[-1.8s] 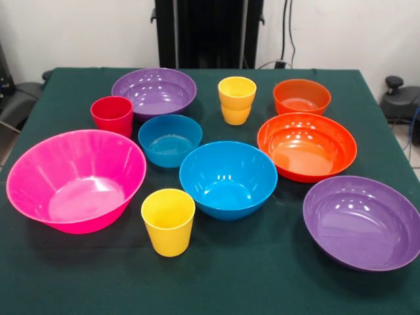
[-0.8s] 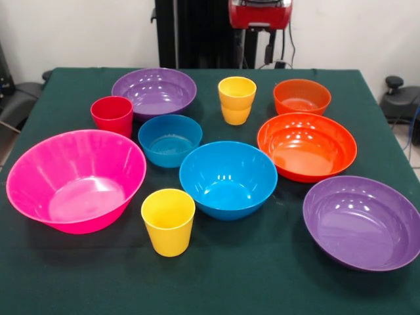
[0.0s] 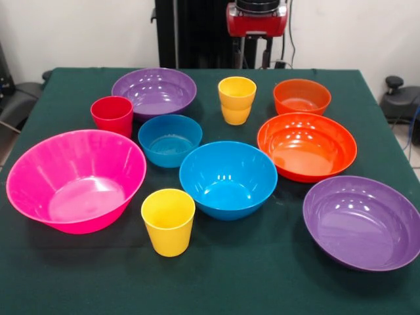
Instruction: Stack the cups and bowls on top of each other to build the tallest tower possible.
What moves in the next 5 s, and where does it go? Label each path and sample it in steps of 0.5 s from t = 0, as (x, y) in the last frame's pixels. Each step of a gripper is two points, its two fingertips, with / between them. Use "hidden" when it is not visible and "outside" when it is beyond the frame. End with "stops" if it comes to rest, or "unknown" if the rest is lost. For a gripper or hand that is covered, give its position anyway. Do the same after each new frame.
gripper: (264, 67)/(243, 67) (268, 65)/(247, 65) (285, 62)/(264, 63) (294, 60)/(272, 61) (304, 56)/(282, 56) (302, 54)/(279, 54) (298, 47)/(275, 46) (280, 36)/(257, 35) (277, 37)/(252, 36) (277, 40)/(251, 40) (278, 66)/(250, 65)

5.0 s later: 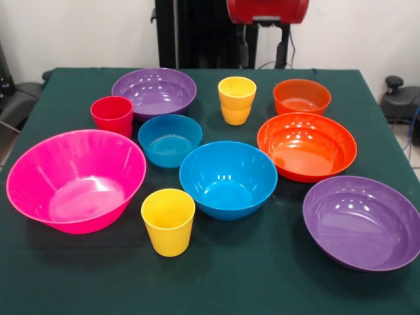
gripper: (278, 66)/(250, 65) (282, 101)/(252, 101) (267, 121)/(236, 120) (226, 113)/(194, 111) (168, 112)/(137, 109) (148, 135)/(118, 131) (162, 156)/(133, 153) (150, 161)/(121, 159) (130, 163)/(102, 161) (137, 165)/(109, 163) (154, 163)/(127, 162)

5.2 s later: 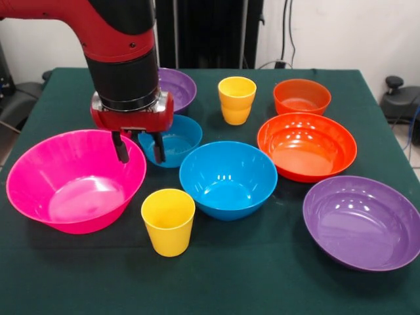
large pink bowl: (77, 180) (77, 180) (77, 180) (78, 180) (77, 180) (78, 177) (85, 177) (102, 173) (116, 163) (127, 154) (137, 145)
gripper: (158, 162)/(132, 162) (156, 167)/(130, 166) (161, 174)/(135, 173) (148, 176)/(148, 176) (146, 175)/(145, 175) (142, 160)/(142, 160) (137, 153)/(137, 153) (145, 141)/(145, 141) (159, 128)/(159, 128) (164, 118)/(164, 118) (175, 108)/(175, 108)

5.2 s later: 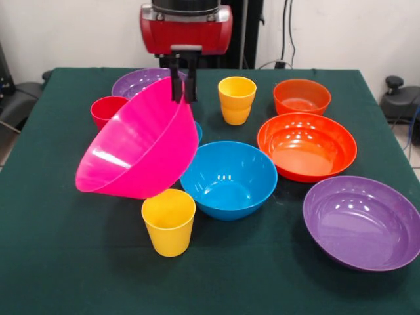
large pink bowl: (140, 141) (171, 127) (187, 112) (199, 100) (200, 91) (199, 92) (202, 93) (213, 95) (218, 98) stops
gripper: (187, 101)/(187, 101) (221, 83)/(221, 83) (245, 67)/(245, 67) (250, 60)/(250, 60) (248, 56)/(248, 56) (247, 59)/(247, 59) (250, 59)/(250, 59) (262, 60)/(262, 60) (266, 64)/(266, 64) (267, 64)/(267, 64) (271, 69)/(271, 69)

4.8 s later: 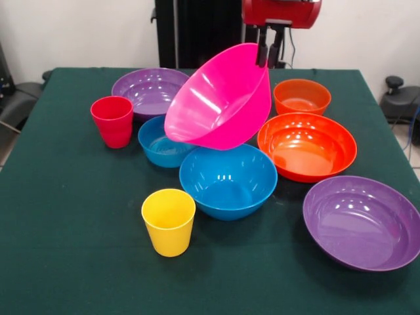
large pink bowl: (220, 99) (220, 101) (220, 107) (219, 110) (218, 111) (217, 112) (217, 112) (223, 110) (224, 104) stops
yellow ribbed cup: hidden hidden hidden hidden hidden hidden hidden (238, 98) (248, 83) (241, 75) (228, 74)
gripper: (268, 67)/(268, 67) (274, 74)/(274, 74) (275, 86)/(275, 86) (276, 94)/(276, 94) (275, 96)/(275, 96) (273, 96)/(273, 96) (271, 100)/(271, 100) (284, 105)/(258, 103) (286, 110)/(258, 108) (287, 116)/(259, 114) (287, 117)/(259, 116)

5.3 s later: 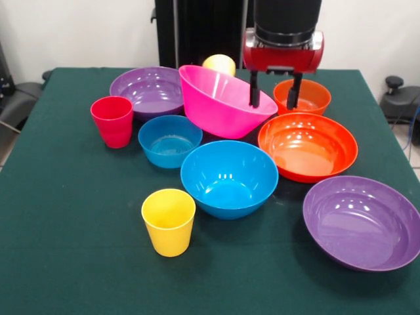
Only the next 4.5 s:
yellow ribbed cup: (220, 73) (207, 73) stops
gripper: (290, 104)/(262, 102) (295, 79)/(268, 77) (292, 87)/(266, 86) (287, 94)/(263, 93) (279, 92)/(255, 90) (267, 109)/(244, 106) (262, 114)/(240, 112) (259, 118)/(237, 115) (271, 104)/(247, 102) (283, 97)/(259, 95)

